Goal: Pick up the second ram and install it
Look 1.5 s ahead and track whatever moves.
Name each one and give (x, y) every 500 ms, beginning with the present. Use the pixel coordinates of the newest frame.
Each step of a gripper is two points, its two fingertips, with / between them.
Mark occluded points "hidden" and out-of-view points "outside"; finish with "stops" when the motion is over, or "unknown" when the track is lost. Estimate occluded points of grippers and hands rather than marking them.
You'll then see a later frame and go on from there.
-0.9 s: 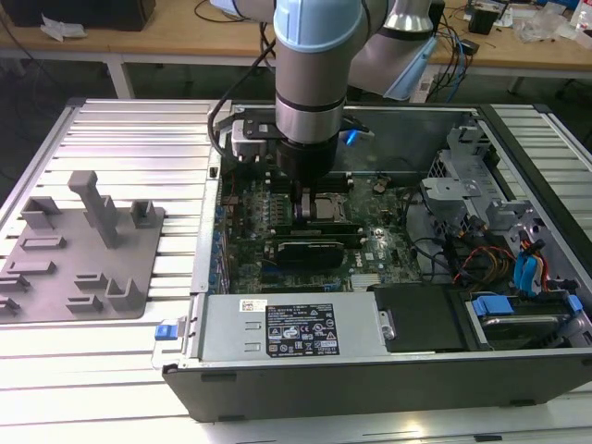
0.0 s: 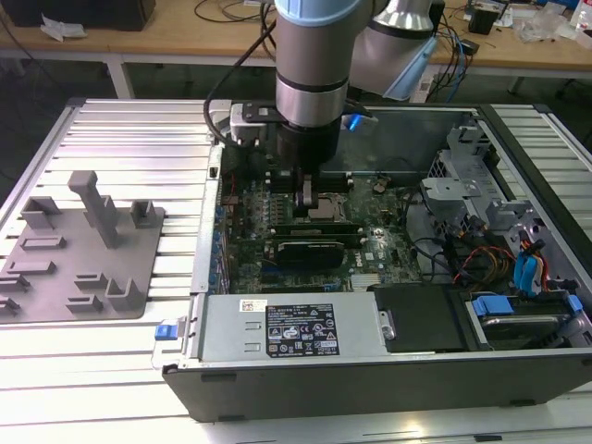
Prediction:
gripper: (295, 228)/(295, 228) (304, 228)/(304, 228) (319, 227)/(319, 227) (319, 227)/(319, 227)

